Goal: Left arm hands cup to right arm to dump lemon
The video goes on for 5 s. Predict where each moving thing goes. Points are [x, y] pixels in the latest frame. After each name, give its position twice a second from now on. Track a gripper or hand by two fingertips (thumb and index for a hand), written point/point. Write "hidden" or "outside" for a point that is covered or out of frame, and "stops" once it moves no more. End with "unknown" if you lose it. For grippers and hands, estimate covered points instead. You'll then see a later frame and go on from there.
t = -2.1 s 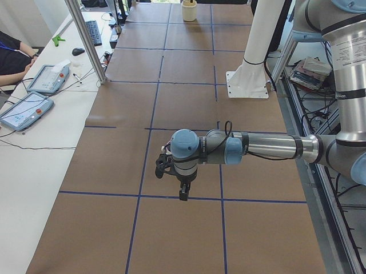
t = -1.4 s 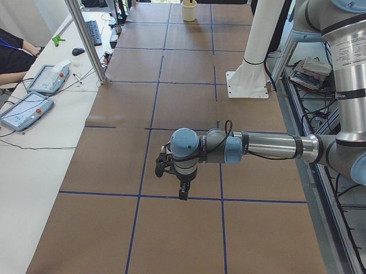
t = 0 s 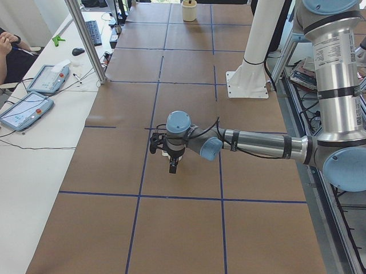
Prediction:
white mug: [175, 154] [175, 154] [175, 154] [175, 154] [175, 153] [175, 151] [174, 143] [170, 123] [165, 102] [162, 88] [163, 81]
human hand on the left: [8, 40]/[6, 37] [7, 42]/[4, 39] [7, 43]/[6, 42] [7, 43]/[8, 45] [7, 44]/[9, 48] stops
human hand on the right: [3, 35]/[2, 39] [3, 35]/[2, 39] [4, 37]/[3, 41] [4, 38]/[5, 44] [5, 40]/[7, 46] [6, 40]/[9, 47] stops
robot's left gripper: [173, 170]/[175, 153] [164, 162]/[166, 147] [167, 161]/[169, 145] [173, 161]/[175, 146] [174, 161]/[176, 151] [176, 156]/[176, 155] [174, 149]/[174, 149] [171, 130]/[171, 130] [168, 101]/[168, 101] [169, 87]/[168, 86] [166, 79]/[166, 79]
robot's right gripper: [191, 5]/[190, 0] [191, 5]/[190, 0] [191, 5]/[190, 0] [191, 5]/[190, 0] [191, 5]/[190, 0] [191, 5]/[190, 0] [189, 5]/[188, 0] [181, 11]/[175, 7] [175, 24]/[167, 21] [174, 42]/[165, 38] [181, 56]/[172, 51]

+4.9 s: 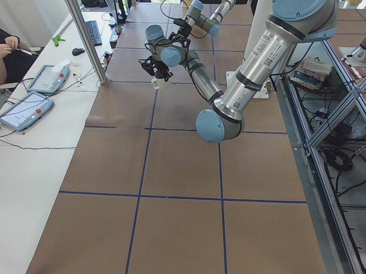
white mug: [161, 83] [167, 77] [172, 70] [176, 65] [178, 62] [179, 60] [180, 60] [181, 60] [180, 58] [175, 51] [170, 43]
robot's left gripper: [167, 82]/[167, 81] [169, 73]/[169, 72] [178, 65]/[177, 65] [182, 62]/[182, 62] [184, 59]/[184, 58] [185, 57]/[185, 57] [186, 57]/[185, 56] [186, 55]/[183, 53] [183, 63]/[174, 54] [180, 87]/[176, 76] [169, 108]/[172, 96]
robot's right gripper: [179, 53]/[169, 48] [185, 61]/[175, 55] [186, 62]/[176, 56] [186, 62]/[176, 56] [186, 62]/[176, 56] [185, 61]/[176, 56] [185, 61]/[175, 55] [187, 63]/[178, 58] [187, 64]/[179, 59] [183, 62]/[176, 57] [172, 52]/[167, 47]

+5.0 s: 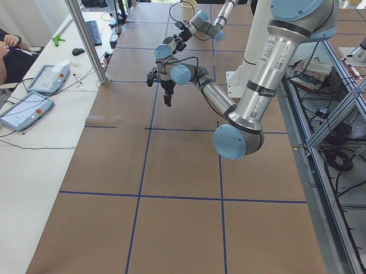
white mug: [170, 43] [174, 25] [178, 7] [183, 5] [187, 3] [191, 2] hidden hidden hidden hidden hidden
robot's right gripper: [172, 52]/[167, 47] [172, 30]/[168, 24] [181, 16]/[178, 11] [188, 10]/[185, 8] [194, 5]/[192, 7] outside/[193, 5] outside outside outside stops

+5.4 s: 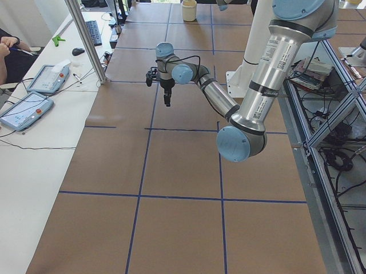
white mug: hidden hidden hidden hidden hidden [157, 18] [159, 37] [160, 56] [161, 61] [163, 63] [165, 64]
robot's left gripper: [168, 106]/[170, 95] [168, 107]/[170, 95] [168, 106]/[170, 95] [169, 105]/[170, 94] [170, 101]/[172, 89] [170, 95]/[172, 83] [171, 86]/[171, 75] [169, 75]/[167, 64] [168, 69]/[164, 58] stops
robot's right gripper: outside outside outside [182, 1]/outside [171, 12]/[165, 8] [161, 28]/[155, 24] [160, 49]/[154, 44] [162, 63]/[157, 56] [167, 68]/[161, 61] stops

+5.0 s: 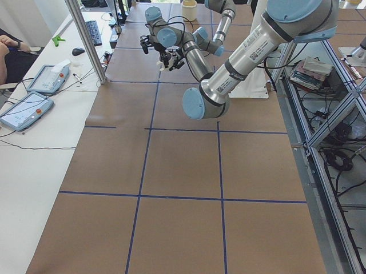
white mug: [165, 64] [165, 65] [165, 65] [165, 65] [165, 65] [161, 67] [151, 73] [144, 80] [148, 100] [152, 119] [162, 131]
robot's left gripper: [167, 68]/[164, 58] [169, 67]/[166, 59] [168, 67]/[166, 61] [169, 66]/[167, 61] [169, 64]/[169, 64] [169, 65]/[169, 64] [163, 71]/[163, 70] [144, 79]/[144, 79] [135, 101]/[135, 101] [149, 124]/[149, 123] [171, 136]/[171, 135]
robot's right gripper: [169, 70]/[163, 63] [169, 70]/[163, 63] [169, 70]/[163, 63] [169, 70]/[163, 63] [170, 70]/[163, 62] [170, 70]/[163, 62] [170, 70]/[163, 62] [171, 71]/[164, 63] [170, 69]/[163, 61] [162, 65]/[157, 58] [157, 45]/[153, 38]

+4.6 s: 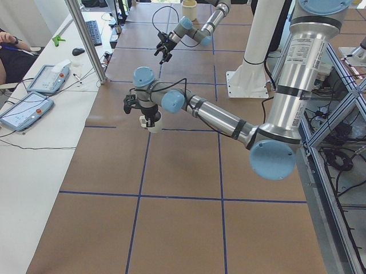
white mug: [153, 122] [163, 132] [173, 142] [177, 146] [178, 148] [179, 150] [179, 152] [179, 154] hidden hidden hidden
robot's left gripper: [153, 126]/[153, 125] [172, 138]/[172, 138] [177, 147]/[177, 146] [181, 147]/[181, 147] [177, 151]/[177, 150] [177, 156]/[177, 156] [173, 162]/[175, 152] [167, 177]/[172, 160] [178, 194]/[183, 174] [181, 193]/[185, 173] [181, 191]/[185, 171]
robot's right gripper: [160, 64]/[156, 56] [157, 42]/[153, 35] [162, 25]/[158, 20] [169, 12]/[166, 8] [173, 9]/[170, 5] [176, 9]/[174, 5] [180, 8]/[177, 5] [186, 6]/[183, 2] [194, 5]/[191, 1] [196, 5]/[195, 1] [197, 5]/[196, 1]

